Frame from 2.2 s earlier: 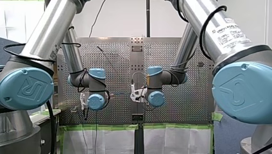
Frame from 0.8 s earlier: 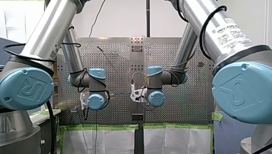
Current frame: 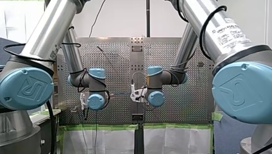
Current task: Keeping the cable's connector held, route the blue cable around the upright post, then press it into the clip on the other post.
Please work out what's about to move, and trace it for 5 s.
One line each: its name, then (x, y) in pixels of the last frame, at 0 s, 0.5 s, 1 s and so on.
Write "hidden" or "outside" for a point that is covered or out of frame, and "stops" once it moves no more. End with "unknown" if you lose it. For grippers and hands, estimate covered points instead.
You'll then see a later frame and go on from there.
blue cable: (99, 121) (99, 121) (99, 121) (99, 121) (97, 120) (95, 121) (96, 119) (96, 113) (95, 106) (93, 99) (91, 93)
robot's left gripper: (107, 94) (107, 94) (107, 94) (107, 94) (105, 92) (104, 94) (105, 92) (102, 83) (100, 67) (97, 48) (96, 38)
robot's right gripper: (146, 91) (146, 91) (146, 91) (146, 91) (147, 92) (148, 98) (148, 94) (142, 76) (139, 63) (137, 58) (136, 50)

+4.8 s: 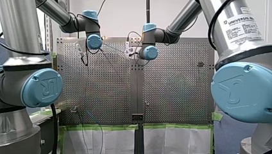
blue cable: (91, 94) (90, 90) (86, 86) (85, 90) (83, 94) (86, 98) (96, 103) (103, 106) (101, 105) (100, 103) (99, 100)
robot's left gripper: (95, 41) (93, 34) (89, 33) (88, 38) (89, 45) (91, 53) (94, 58) (94, 59) stops
robot's right gripper: (137, 53) (135, 44) (133, 32) (133, 32) (132, 39) (133, 46) (132, 56) (133, 64) (133, 71) (134, 84) (136, 90)

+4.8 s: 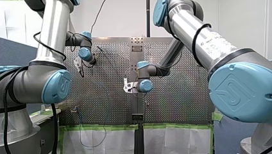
blue cable: (99, 101) (99, 99) (98, 96) (99, 92) (101, 90) (103, 90) stops
robot's right gripper: (135, 87) (137, 95) (139, 109) (145, 123) (153, 136) (159, 134) (162, 124) (164, 116) (166, 113) stops

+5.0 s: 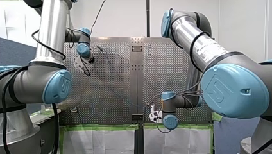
robot's left gripper: (92, 60) (90, 59) (91, 53) (95, 51) (93, 48) (91, 39) (88, 39) (90, 37) (91, 35) (92, 39) (92, 39)

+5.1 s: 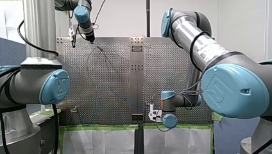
robot's left gripper: (93, 39) (94, 39) (94, 39) (98, 40) (106, 43) (111, 45) (112, 51) (111, 55) (110, 60) (110, 66) (111, 75)

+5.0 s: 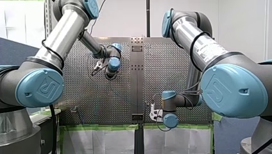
robot's left gripper: (111, 75) (111, 83) (114, 90) (120, 96) (125, 101) (132, 103) (137, 105) (143, 106) (143, 106) (145, 104) (145, 104)
robot's right gripper: (166, 111) (166, 112) (166, 112) (166, 112) (164, 112) (163, 112) (163, 112) (162, 111) (160, 111) (158, 111) (158, 111)

